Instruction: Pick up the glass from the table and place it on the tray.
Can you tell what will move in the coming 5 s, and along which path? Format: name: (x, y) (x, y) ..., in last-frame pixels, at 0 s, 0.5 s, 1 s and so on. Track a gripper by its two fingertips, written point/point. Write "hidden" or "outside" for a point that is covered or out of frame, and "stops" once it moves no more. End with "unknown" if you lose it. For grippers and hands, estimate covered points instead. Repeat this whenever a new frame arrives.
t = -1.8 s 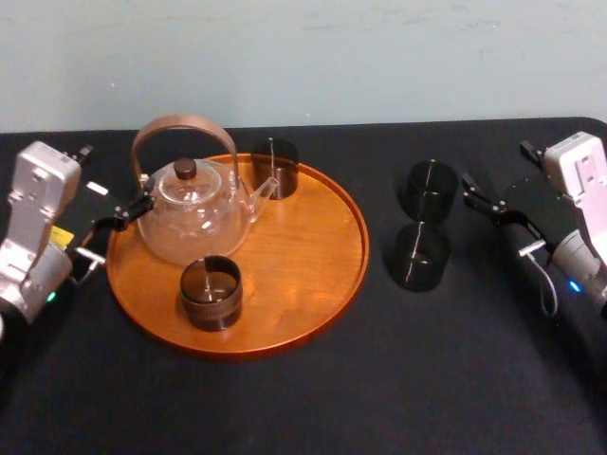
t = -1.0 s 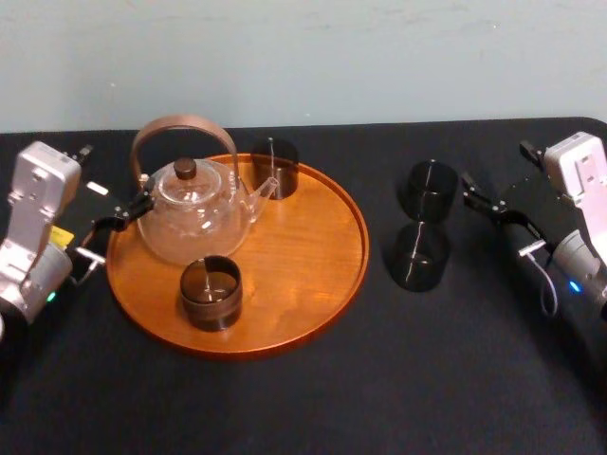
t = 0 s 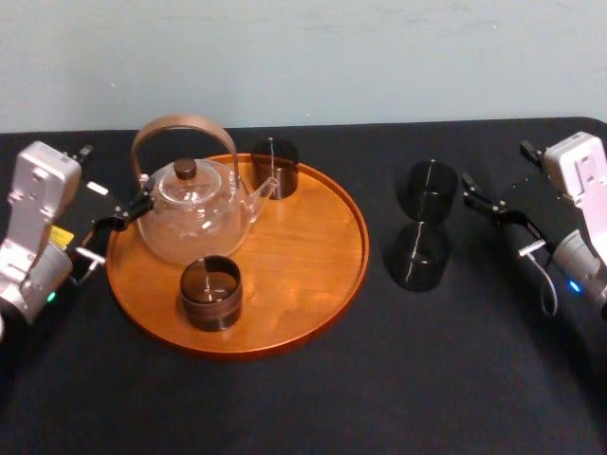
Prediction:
robot's right gripper: (469, 180)/(523, 152) (464, 197)/(516, 167) (450, 232)/(501, 197) (430, 265)/(478, 227) (418, 283)/(463, 247) (418, 292)/(462, 258) (418, 293)/(461, 260) (409, 280)/(452, 248) (396, 276)/(437, 245) (388, 277)/(428, 246) (387, 277)/(427, 246)

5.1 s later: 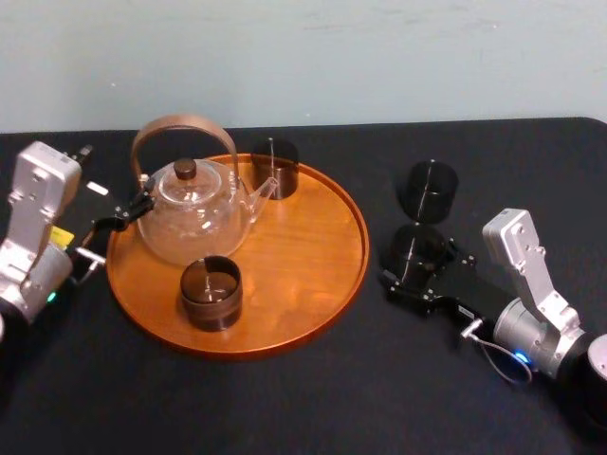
smoked glass cup: (416, 258) (416, 258) (415, 259) (415, 259) (415, 259) (415, 259) (415, 259) (410, 246) (378, 239) (346, 232) (315, 232)
robot's right gripper: (387, 277)/(427, 246) (389, 275)/(426, 247) (389, 275)/(426, 247) (389, 275)/(426, 247) (389, 275)/(426, 247) (389, 275)/(426, 247) (389, 275)/(426, 247) (384, 265)/(420, 234) (364, 252)/(400, 217) (326, 251)/(360, 214) (290, 258)/(323, 219)

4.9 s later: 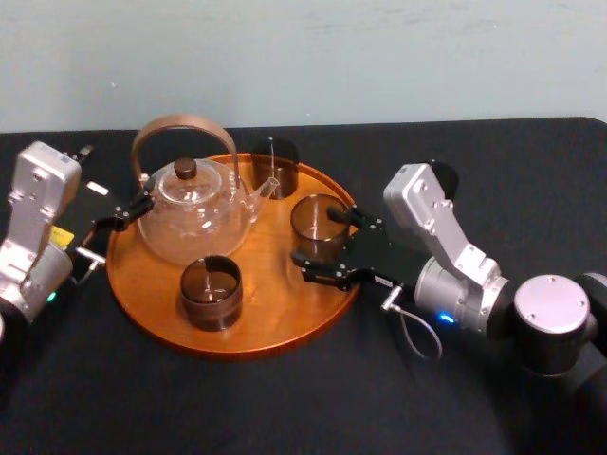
smoked glass cup: (320, 229) (294, 244) (285, 257) (281, 266) (280, 269) (280, 271) (280, 275) (280, 275) (289, 273) stops
glass cup with wooden band: (211, 293) (211, 293) (211, 293) (211, 293) (211, 293) (211, 293) (211, 293) (211, 293) (222, 294) stops
robot's right gripper: (296, 256)/(329, 217) (271, 270)/(303, 230) (261, 283)/(293, 243) (259, 292)/(290, 252) (256, 296)/(288, 258) (257, 296)/(288, 258) (257, 298)/(290, 257) (278, 315)/(311, 273) (339, 301)/(375, 264) (412, 252)/(454, 224) (444, 223)/(488, 202)

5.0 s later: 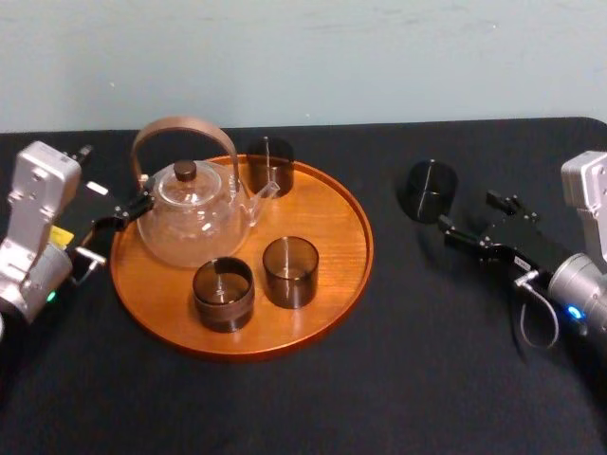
robot's right gripper: (444, 223)/(488, 202) (438, 216)/(482, 195) (430, 208)/(473, 187) (427, 203)/(469, 185) (423, 197)/(464, 179) (414, 193)/(455, 174) (408, 194)/(449, 175) (409, 193)/(448, 175) (410, 193)/(447, 176) (410, 193)/(447, 176) (409, 188)/(445, 169)

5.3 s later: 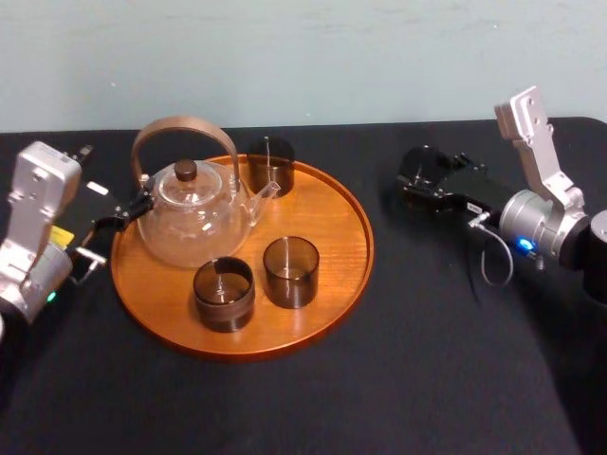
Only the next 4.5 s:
smoked glass cup: (424, 177) (379, 176) (342, 179) (328, 184) (320, 192) (319, 199) (319, 204) stops
robot's right gripper: (402, 183)/(438, 163) (357, 185)/(392, 161) (321, 188)/(355, 161) (306, 192)/(339, 165) (300, 201)/(332, 174) (300, 205)/(333, 179) (300, 207)/(335, 177) (303, 210)/(338, 181) (322, 226)/(357, 197) (381, 198)/(422, 170)

